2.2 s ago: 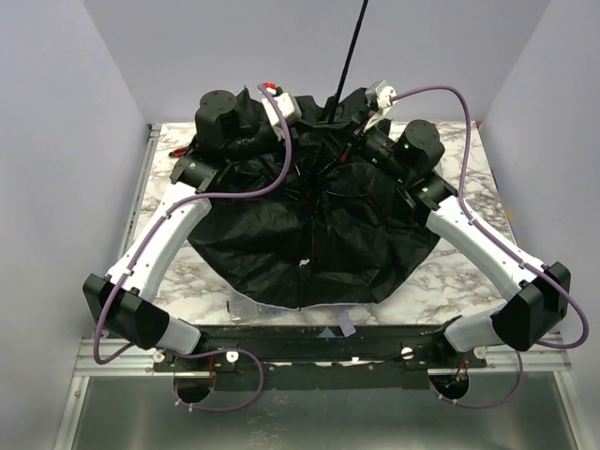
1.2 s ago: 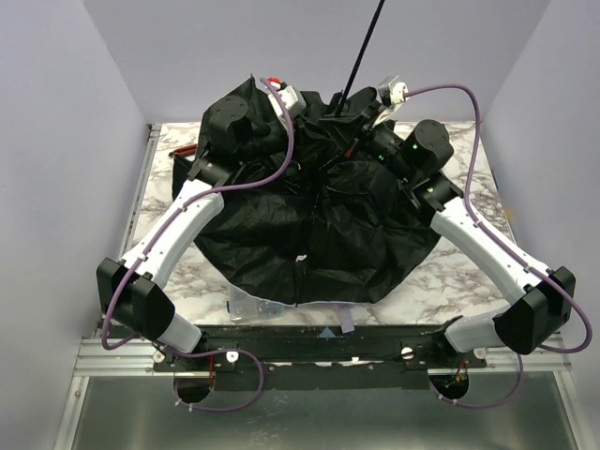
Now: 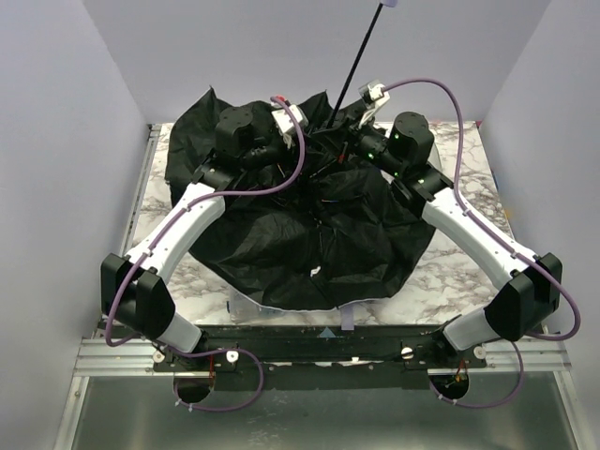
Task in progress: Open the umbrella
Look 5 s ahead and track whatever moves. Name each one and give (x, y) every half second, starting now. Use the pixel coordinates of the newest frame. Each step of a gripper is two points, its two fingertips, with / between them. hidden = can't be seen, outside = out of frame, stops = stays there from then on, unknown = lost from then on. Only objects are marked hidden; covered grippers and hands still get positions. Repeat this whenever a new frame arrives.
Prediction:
lavender umbrella with black lining: (303, 200) (292, 205) (289, 205) (290, 200) (287, 200) (284, 202) (281, 203) (266, 192) (223, 163) (183, 131) (173, 99)
robot's left gripper: (314, 143)/(321, 155) (310, 153)/(318, 165) (312, 150)/(317, 159) (318, 149)/(322, 156) (326, 144)/(331, 152) (329, 145)/(332, 151) (324, 152)/(327, 158) (316, 156)/(317, 159) (292, 112)/(294, 115) (267, 102)/(268, 106) (265, 79)/(265, 82)
robot's right gripper: (316, 130)/(317, 130) (319, 127)/(320, 126) (316, 126)/(318, 125) (319, 124)/(320, 123) (322, 123)/(323, 122) (321, 124)/(322, 123) (319, 130)/(320, 129) (316, 135)/(322, 129) (338, 148)/(360, 128) (372, 119)/(398, 110) (378, 102)/(408, 90)

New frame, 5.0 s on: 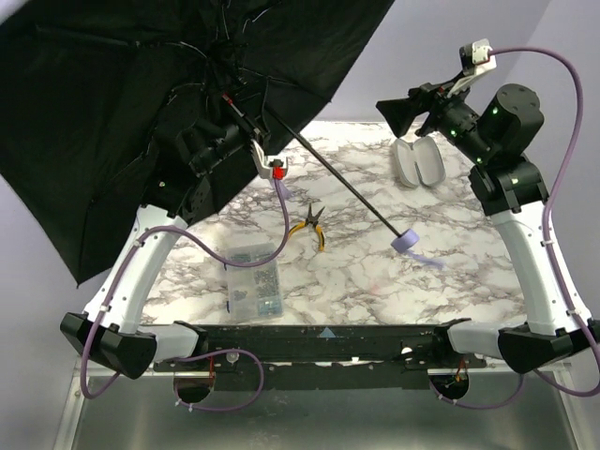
lavender umbrella with black lining: (173, 98) (230, 108) (239, 107) (240, 105) (244, 103) (248, 103) (250, 101) (252, 99) (259, 97) (262, 92) (264, 83)
robot's left gripper: (265, 79)/(265, 82) (267, 91)/(266, 92) (270, 99)/(269, 101) (262, 96)/(261, 98) (266, 95)/(265, 97) (265, 94)/(264, 96) (260, 93)/(259, 95) (265, 89)/(263, 92) (269, 84)/(268, 87) (270, 79)/(269, 81) (265, 63)/(262, 68)
robot's right gripper: (378, 102)/(408, 90) (353, 178)/(366, 161) (339, 220)/(344, 205) (350, 246)/(351, 242) (353, 247)/(353, 246) (350, 246)/(350, 245) (351, 248)/(351, 247) (351, 247)/(352, 246) (352, 246)/(352, 245) (351, 244)/(352, 243) (346, 231)/(346, 230)

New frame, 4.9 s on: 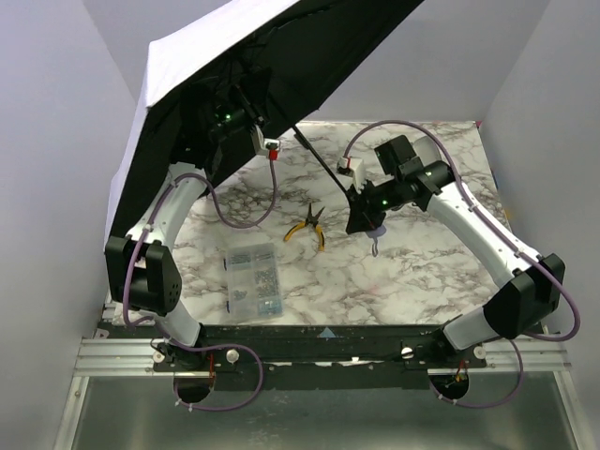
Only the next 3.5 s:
lavender umbrella with black lining: (258, 84) (292, 76) (330, 72) (379, 78) (391, 117) (397, 152) (398, 159) (398, 159)
robot's left gripper: (263, 67)/(261, 72) (286, 57)/(277, 70) (295, 110)/(287, 129) (255, 142)/(263, 174) (225, 199)/(241, 232) (198, 220)/(222, 249) (158, 211)/(193, 223) unknown
robot's right gripper: (348, 233)/(348, 232) (342, 232)/(343, 231) (340, 217)/(341, 217) (350, 224)/(351, 224) (351, 244)/(356, 242) (359, 240)/(383, 227) (400, 234)/(434, 216) unknown

